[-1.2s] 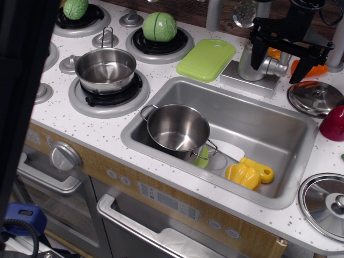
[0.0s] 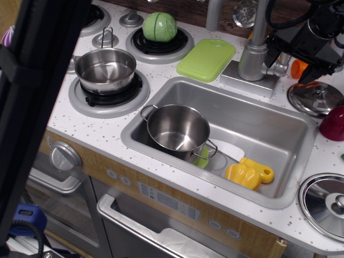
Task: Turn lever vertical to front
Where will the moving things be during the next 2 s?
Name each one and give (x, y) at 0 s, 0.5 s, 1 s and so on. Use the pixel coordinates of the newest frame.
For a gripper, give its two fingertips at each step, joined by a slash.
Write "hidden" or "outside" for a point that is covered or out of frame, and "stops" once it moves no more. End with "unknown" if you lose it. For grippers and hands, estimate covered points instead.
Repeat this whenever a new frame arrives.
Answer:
silver faucet lever: (283, 57) (283, 57) (283, 57) (282, 60) (280, 65)
black robot gripper: (268, 67)/(302, 83) (267, 52)/(301, 68) (269, 44)/(297, 57) (271, 54)/(293, 63) (268, 68)/(288, 75)

